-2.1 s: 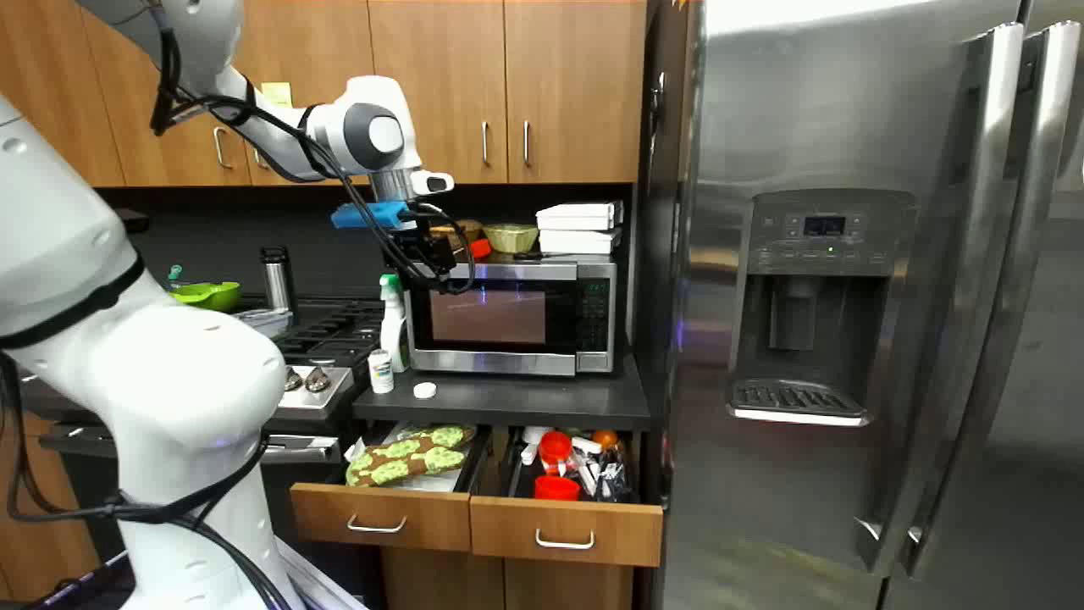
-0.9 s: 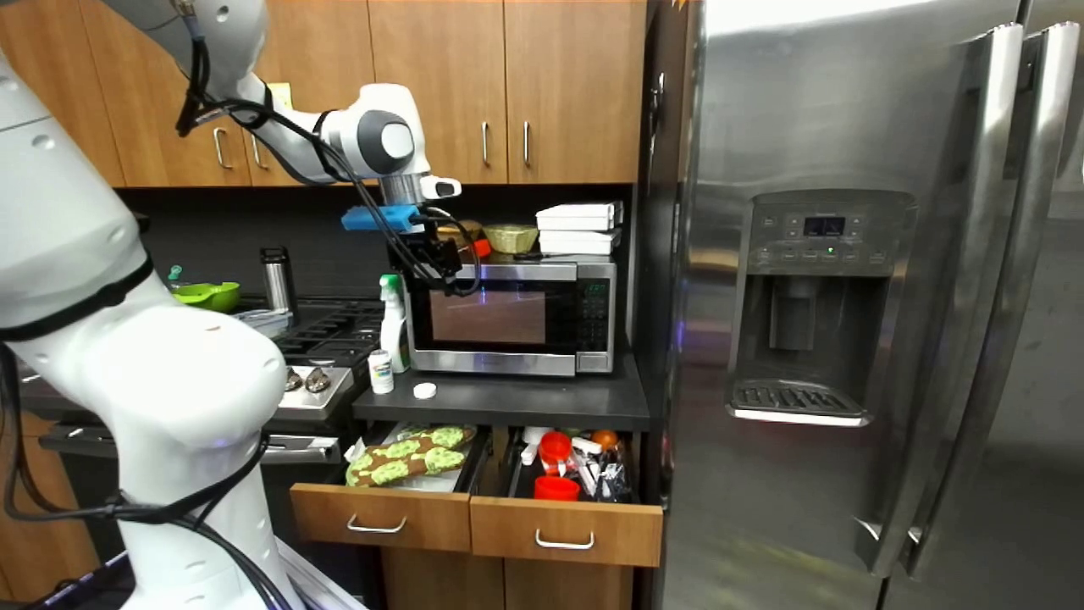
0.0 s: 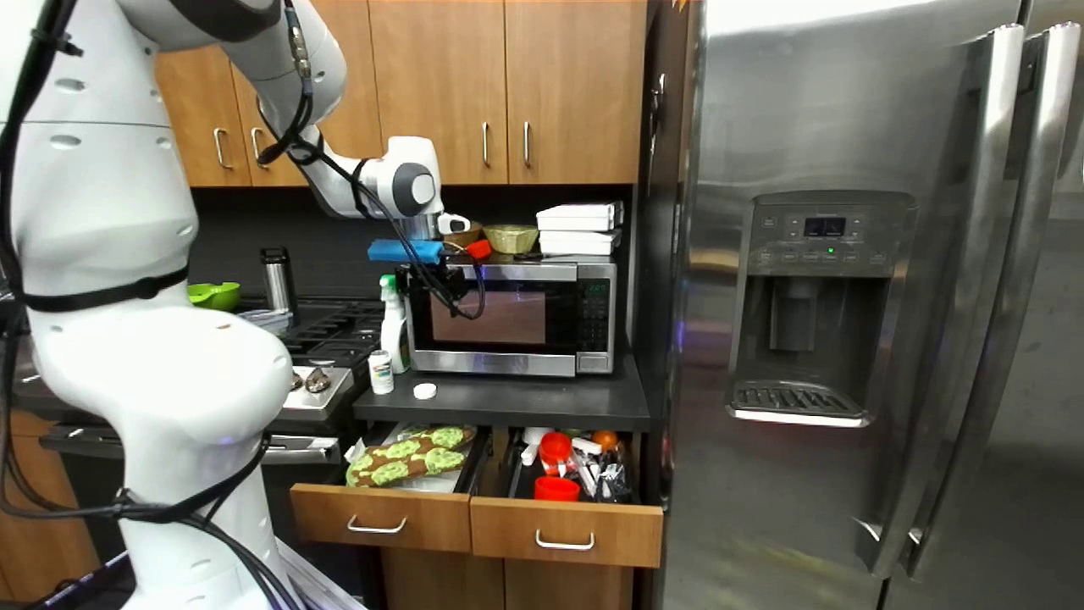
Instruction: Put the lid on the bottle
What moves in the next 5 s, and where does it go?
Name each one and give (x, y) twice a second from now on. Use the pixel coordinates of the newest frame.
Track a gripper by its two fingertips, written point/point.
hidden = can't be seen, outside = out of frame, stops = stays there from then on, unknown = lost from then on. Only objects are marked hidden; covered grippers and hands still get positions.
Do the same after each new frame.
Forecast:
gripper: (455, 316)/(419, 313) (456, 331)/(420, 328) (464, 342)/(430, 341) (455, 353)/(423, 350) (450, 366)/(419, 362) (447, 375)/(416, 370) (440, 382)/(409, 376) (442, 383)/(412, 377) (442, 388)/(412, 382) (438, 394)/(408, 389) (433, 394)/(414, 390)

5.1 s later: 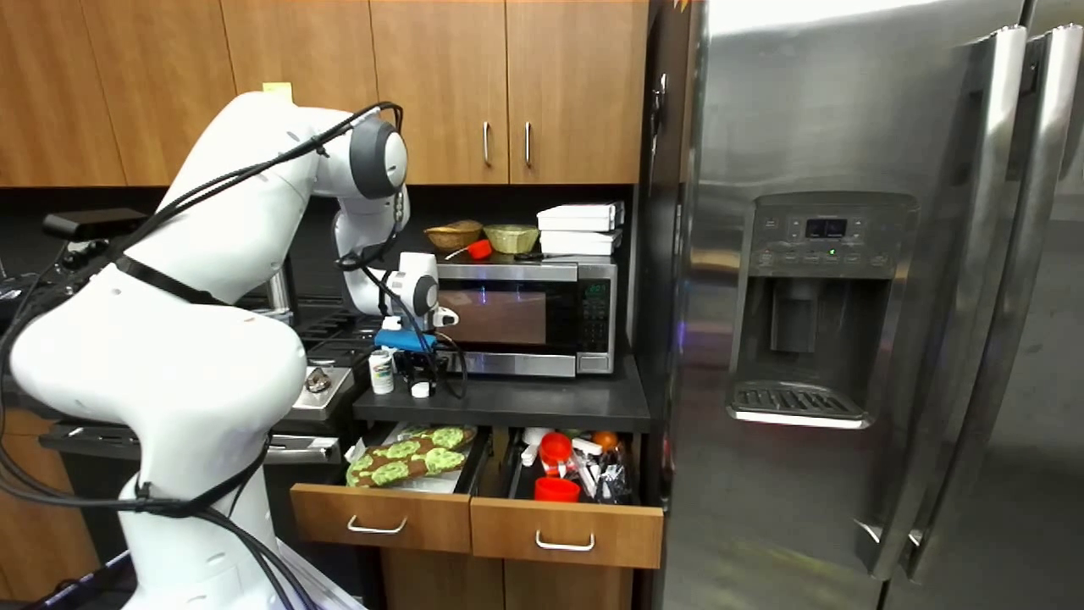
white bottle lid: (420, 390) (418, 388) (421, 380) (424, 369) (419, 356) (410, 349) (398, 347) (388, 346) (380, 346) (374, 346) (370, 349)
gripper: (433, 393)/(414, 390) (430, 392)/(412, 389) (434, 383)/(416, 381) (437, 372)/(419, 370) (432, 357)/(413, 356) (425, 351)/(406, 350) (412, 350)/(392, 349) (403, 348)/(383, 347) (395, 348)/(375, 347) (387, 349)/(367, 348) (383, 351)/(362, 351)

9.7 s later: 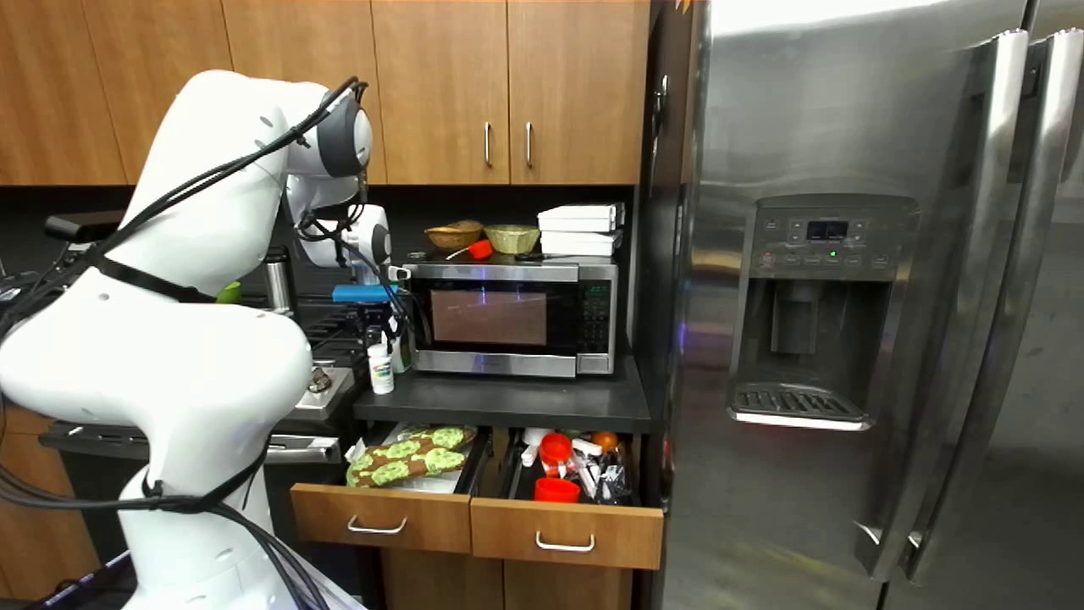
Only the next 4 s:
gripper: (391, 352)/(370, 352) (391, 353)/(371, 353) (392, 353)/(370, 353) (398, 349)/(364, 350) (400, 348)/(365, 348) (418, 333)/(383, 334) (426, 331)/(391, 331) (410, 335)/(373, 332) (406, 332)/(369, 328)

